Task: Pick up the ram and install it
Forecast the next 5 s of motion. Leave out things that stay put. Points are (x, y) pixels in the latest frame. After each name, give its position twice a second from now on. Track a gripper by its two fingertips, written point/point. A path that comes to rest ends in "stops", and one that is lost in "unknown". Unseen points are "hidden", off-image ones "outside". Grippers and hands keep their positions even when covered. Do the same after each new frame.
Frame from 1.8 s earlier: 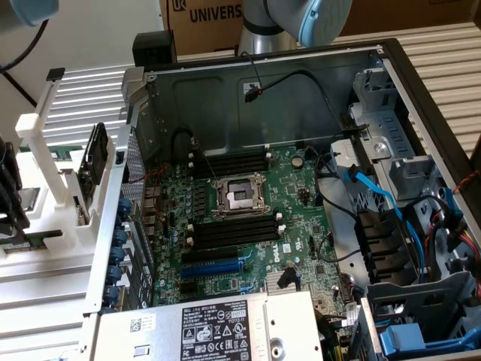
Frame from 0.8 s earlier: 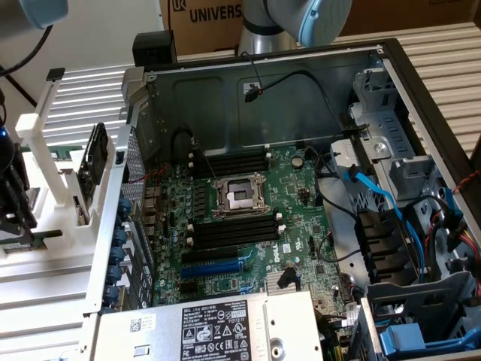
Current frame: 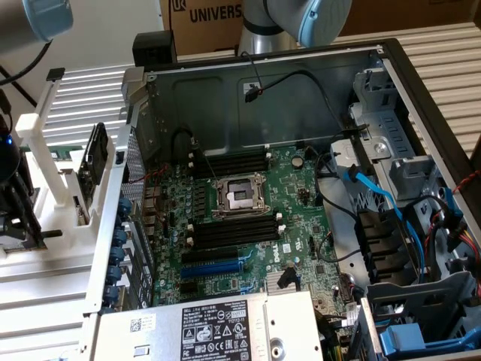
green RAM stick: (8, 246) (8, 245) (9, 241) (14, 233) (12, 225) (9, 217) (5, 203) (3, 187) (1, 174) (1, 158) (0, 148)
black robot gripper: (35, 245)/(37, 240) (35, 244)/(36, 239) (32, 240)/(34, 235) (26, 232)/(28, 228) (21, 225)/(22, 220) (16, 217)/(17, 212) (8, 203)/(9, 199) (2, 193)/(4, 188) outside outside outside

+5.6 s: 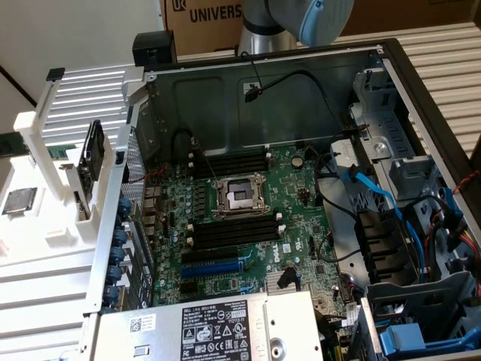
green RAM stick: (0, 145) (1, 144) (3, 141) (9, 136) (17, 127) (25, 112) (37, 99) (51, 87) (68, 80) (84, 75) (98, 72)
black robot gripper: outside outside (4, 141)/(5, 136) (13, 135)/(14, 130) (24, 125)/(24, 121) (34, 111)/(35, 106) (46, 97)/(47, 92) (61, 85)/(62, 80) (79, 78)/(80, 73) (96, 73)/(97, 68) (111, 71)/(111, 65)

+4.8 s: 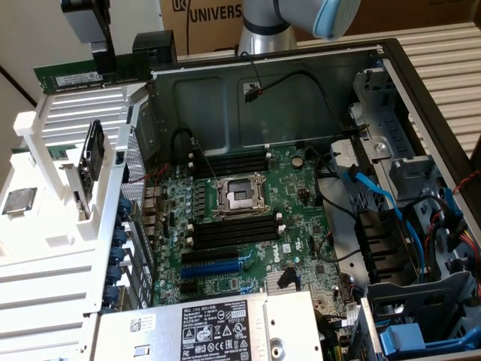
green RAM stick: (93, 73) (104, 71) (118, 69) (133, 66) (154, 62) (174, 58) (195, 54) (202, 53) (209, 55) (216, 67) (221, 77)
black robot gripper: (106, 71)/(107, 66) (118, 69)/(119, 64) (132, 67)/(132, 61) (147, 64)/(147, 59) (168, 60)/(168, 55) (189, 56)/(189, 51) (210, 52)/(210, 47) (217, 50)/(217, 45) (224, 53)/(224, 48) (231, 65)/(231, 59) (235, 76)/(235, 71)

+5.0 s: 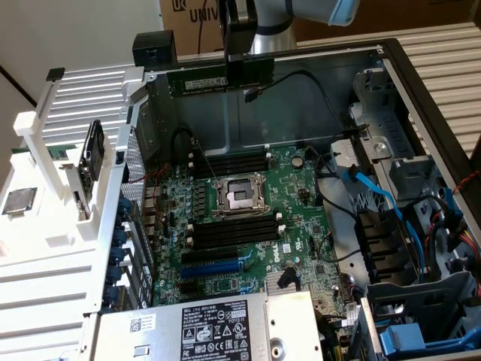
green RAM stick: (221, 77) (226, 88) (227, 98) (228, 100) (228, 100) (228, 100) (228, 100) (229, 104) (230, 111) (231, 118) (231, 126)
black robot gripper: (235, 76)/(235, 71) (240, 86)/(240, 81) (241, 96)/(241, 91) (241, 99)/(241, 93) (241, 99)/(241, 93) (241, 99)/(241, 93) (241, 99)/(241, 93) (242, 103)/(242, 98) (243, 110)/(243, 104) (243, 117)/(243, 111) (243, 124)/(243, 119)

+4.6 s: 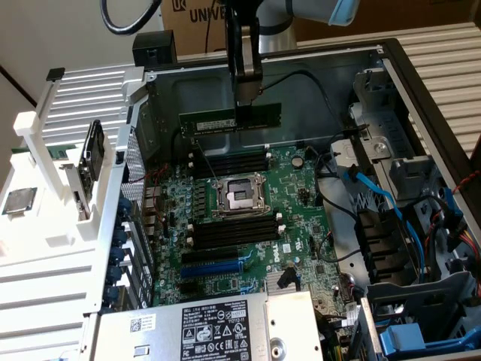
green RAM stick: (231, 120) (231, 127) (231, 134) (231, 140) (231, 148) (232, 155) (232, 162) (233, 169) (233, 176) (233, 185) (234, 196)
black robot gripper: (243, 118)/(243, 113) (243, 126)/(243, 120) (243, 132)/(243, 127) (243, 138)/(243, 134) (243, 147)/(243, 142) (243, 154)/(243, 149) (244, 161)/(244, 156) (245, 167)/(245, 163) (245, 175)/(245, 170) (246, 184)/(246, 179) (247, 194)/(247, 190)

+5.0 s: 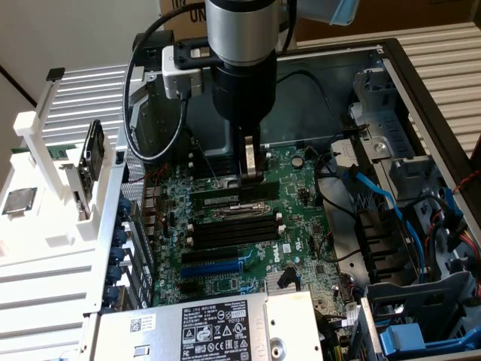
green RAM stick: (234, 196) (235, 203) (235, 209) (235, 211) (234, 213) (233, 215) (233, 218) (233, 219) stops
black robot gripper: (247, 194)/(247, 190) (247, 201)/(247, 197) (247, 206)/(247, 202) (247, 209)/(247, 204) (246, 211)/(246, 206) (246, 213)/(246, 209) (246, 215)/(246, 211) (246, 217)/(246, 212) (246, 218)/(246, 214) stops

